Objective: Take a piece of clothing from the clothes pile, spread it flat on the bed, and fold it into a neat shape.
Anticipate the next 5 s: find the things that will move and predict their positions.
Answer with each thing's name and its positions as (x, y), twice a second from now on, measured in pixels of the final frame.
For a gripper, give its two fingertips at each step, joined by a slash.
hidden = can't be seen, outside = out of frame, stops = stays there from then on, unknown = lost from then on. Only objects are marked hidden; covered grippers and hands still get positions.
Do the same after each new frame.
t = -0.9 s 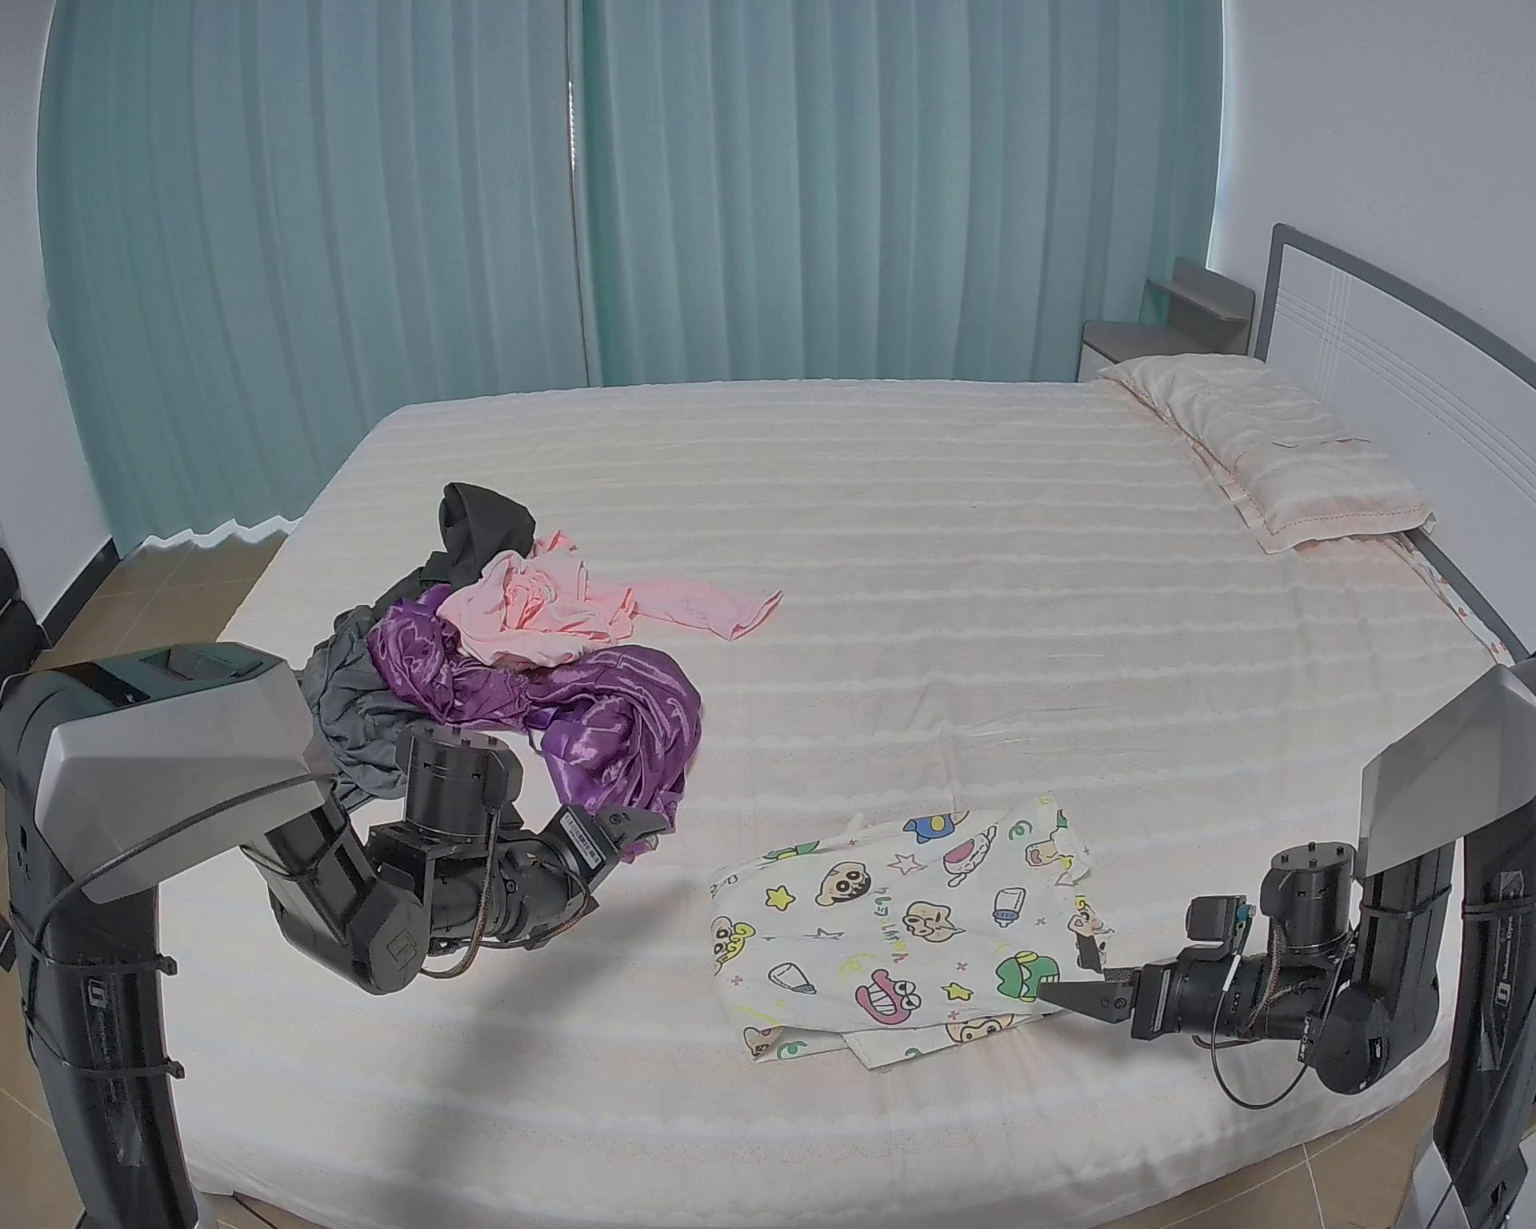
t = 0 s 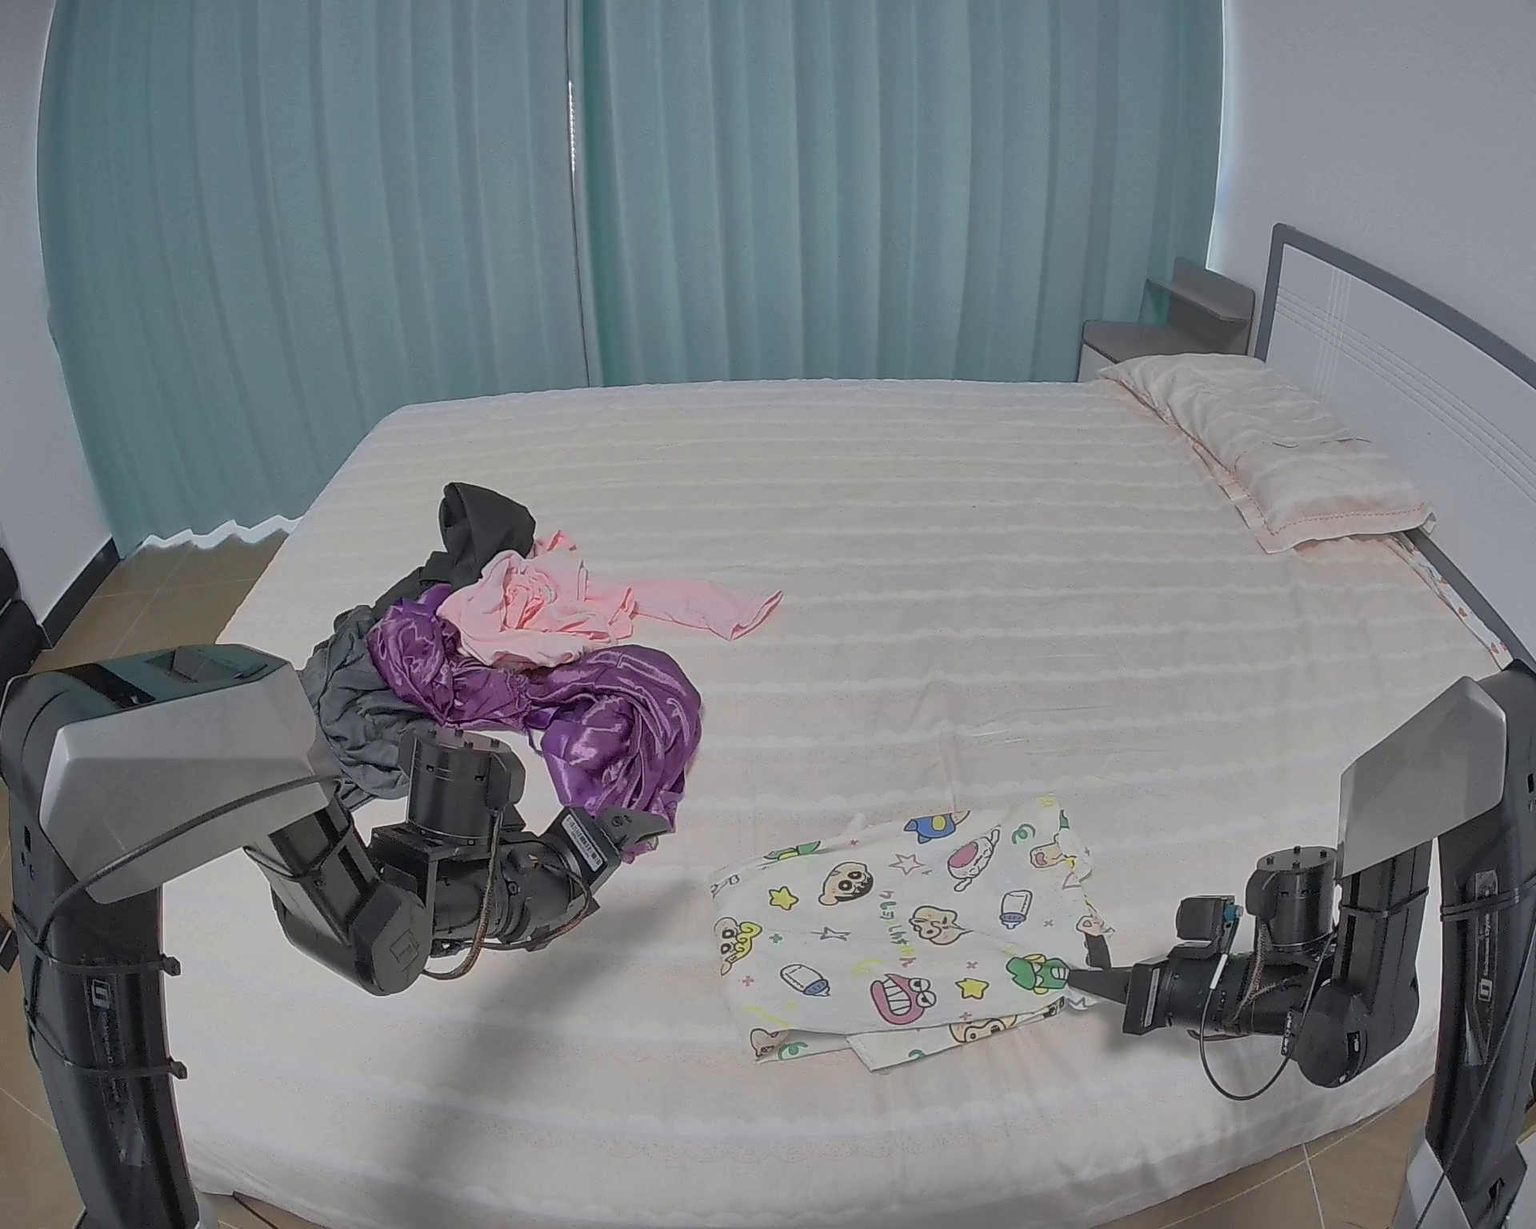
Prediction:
robot's left gripper: (595, 901)/(663, 828) (595, 902)/(663, 829) (595, 902)/(663, 829) (596, 901)/(663, 828) (595, 904)/(665, 833) (596, 904)/(665, 833) (597, 903)/(666, 832) (596, 905)/(666, 834) (597, 904)/(666, 834) (571, 868)/(645, 803) (514, 751)/(602, 689)
robot's right gripper: (1078, 972)/(1080, 972) (1098, 981)/(1100, 981) (1084, 924)/(1145, 911) (1024, 752)/(1085, 766) (994, 787)/(1054, 807) (1001, 793)/(1062, 813) (1027, 805)/(1030, 806) (1051, 787)/(1053, 788) (1048, 781)/(1061, 788) (1064, 701)/(1119, 748) (1115, 684)/(1175, 733)

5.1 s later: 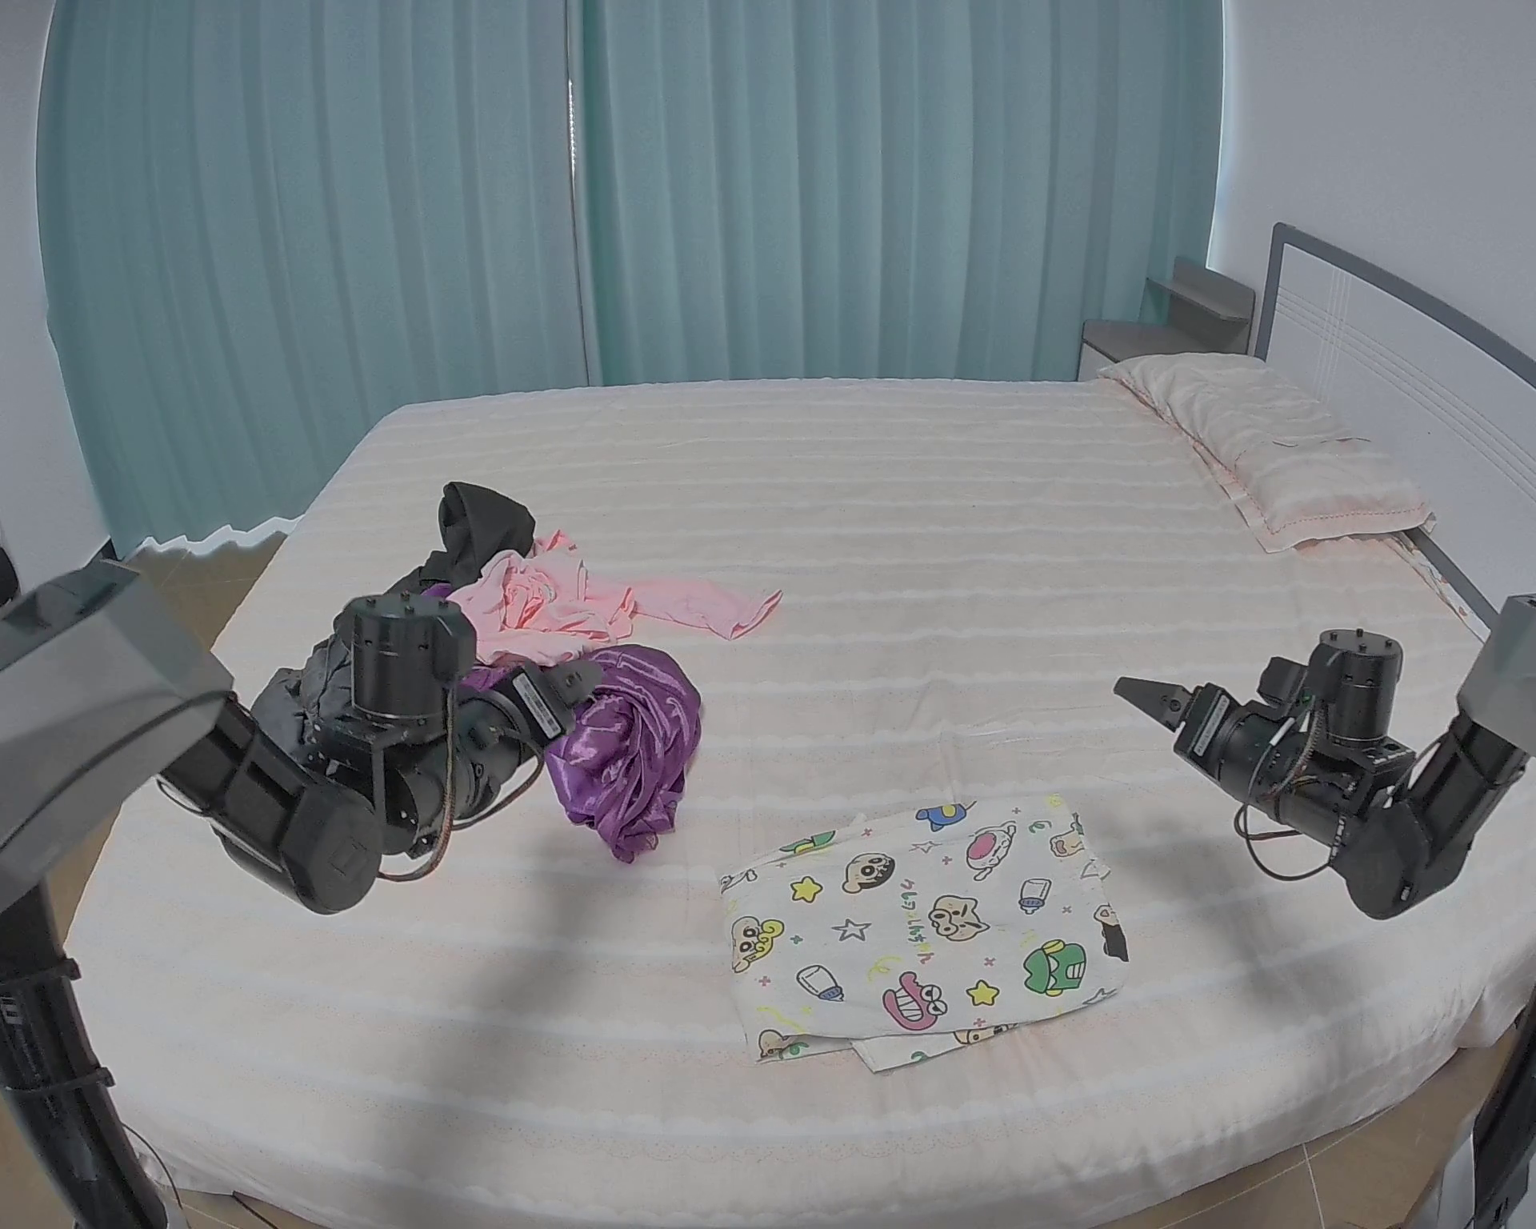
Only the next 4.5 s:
robot's left gripper: (491, 720)/(581, 653) (312, 615)/(414, 522) (70, 689)/(155, 601) outside outside (1, 971)/(93, 994) (67, 1006)/(173, 1060) (85, 1013)/(193, 1078) (75, 1011)/(174, 1061) (71, 1012)/(172, 1067)
robot's right gripper: (1133, 684)/(1194, 732) (1252, 710)/(1315, 734) (1363, 914)/(1423, 887) (1399, 1083)/(1476, 1001) (1415, 1078)/(1508, 996) (1439, 1048)/(1525, 988) (1410, 1081)/(1497, 997) (1430, 1049)/(1515, 987) (1439, 1039)/(1522, 982) (1441, 1037)/(1523, 981)

